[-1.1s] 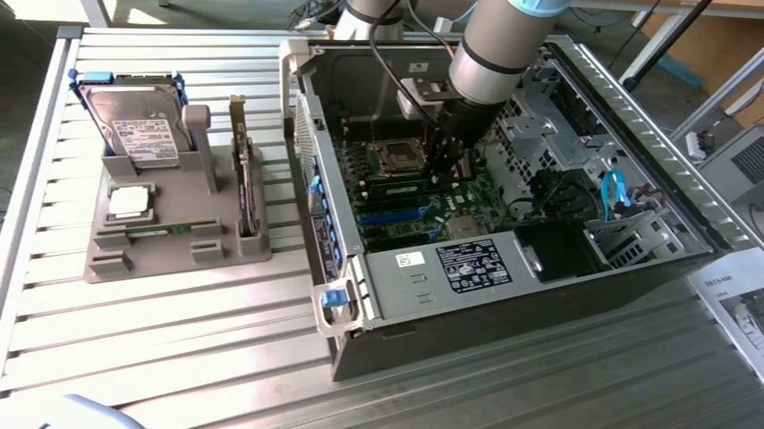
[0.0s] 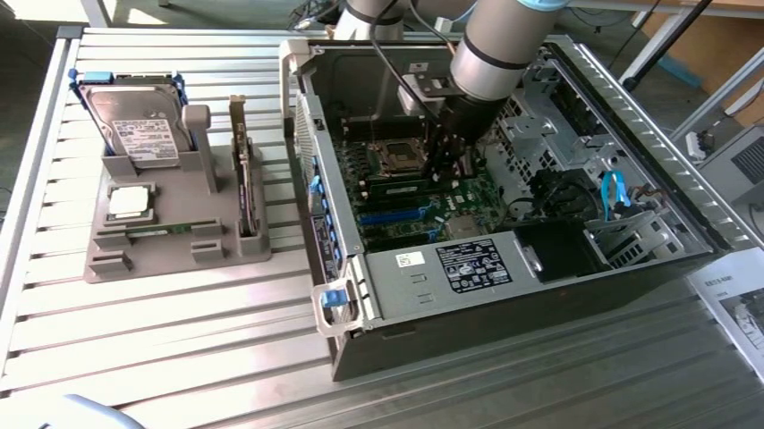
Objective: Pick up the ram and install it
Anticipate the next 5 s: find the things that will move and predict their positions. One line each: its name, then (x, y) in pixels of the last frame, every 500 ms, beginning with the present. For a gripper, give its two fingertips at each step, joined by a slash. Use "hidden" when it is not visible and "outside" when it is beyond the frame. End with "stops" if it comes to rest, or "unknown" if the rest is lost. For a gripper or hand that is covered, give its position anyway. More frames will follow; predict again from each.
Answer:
gripper: (429, 176)/(433, 185) (431, 172)/(435, 181) (433, 167)/(437, 176) (436, 162)/(440, 171) (438, 157)/(442, 166) (440, 152)/(444, 161) (442, 148)/(447, 157) (444, 143)/(449, 152) (447, 137)/(451, 146) (449, 132)/(454, 141) (452, 127)/(457, 136)

